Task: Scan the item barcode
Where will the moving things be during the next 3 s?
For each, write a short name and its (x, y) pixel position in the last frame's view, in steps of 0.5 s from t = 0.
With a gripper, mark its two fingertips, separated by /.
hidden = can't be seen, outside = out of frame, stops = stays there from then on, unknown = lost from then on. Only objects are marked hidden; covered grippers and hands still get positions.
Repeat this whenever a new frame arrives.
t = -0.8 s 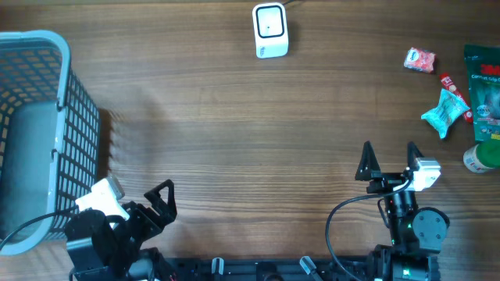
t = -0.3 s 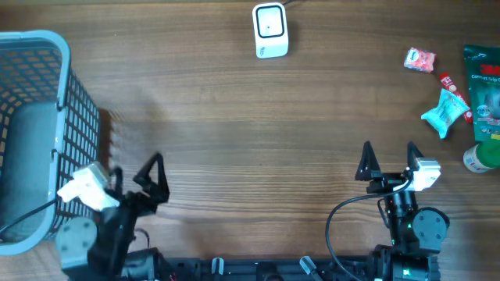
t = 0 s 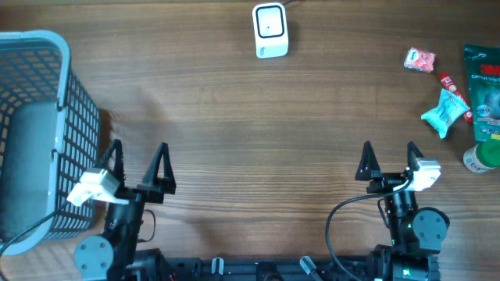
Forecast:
robot's left gripper: (120, 140)/(161, 143) (135, 145)/(177, 148) (134, 149)/(176, 150) (134, 149)/(175, 150) (132, 149)/(174, 149) (127, 150)/(169, 148) (127, 150)/(169, 148)

